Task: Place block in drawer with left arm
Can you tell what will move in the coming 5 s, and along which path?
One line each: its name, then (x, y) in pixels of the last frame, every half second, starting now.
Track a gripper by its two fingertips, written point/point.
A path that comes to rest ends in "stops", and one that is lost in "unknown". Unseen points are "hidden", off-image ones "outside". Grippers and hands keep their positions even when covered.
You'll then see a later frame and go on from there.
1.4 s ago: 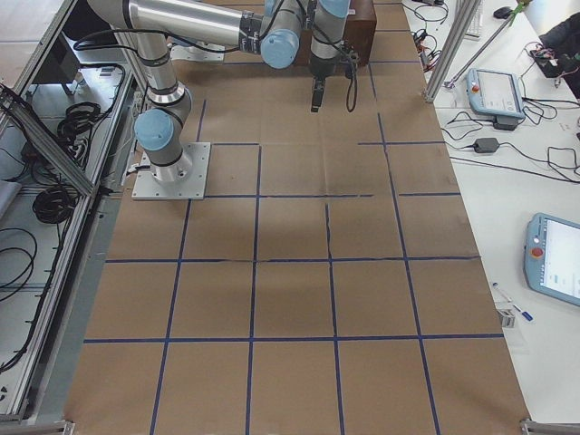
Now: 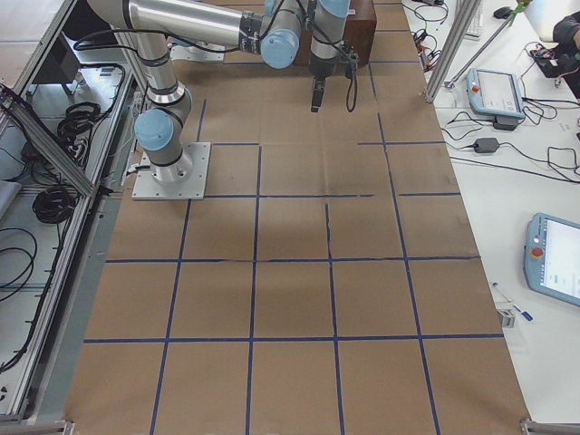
robot's left gripper: outside/(305, 4) outside/(306, 3) outside outside outside outside outside outside outside stops

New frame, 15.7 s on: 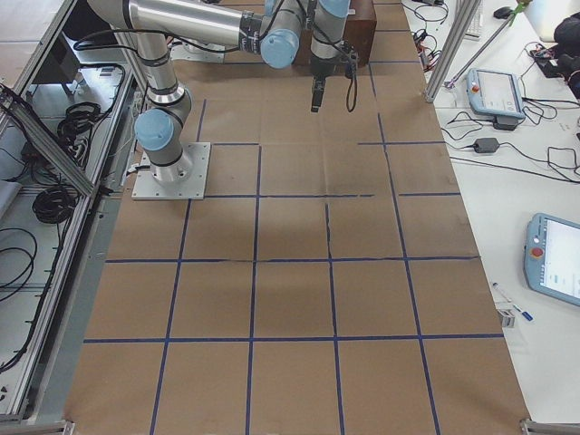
robot's left gripper: outside outside outside outside outside outside/(316, 4) stops

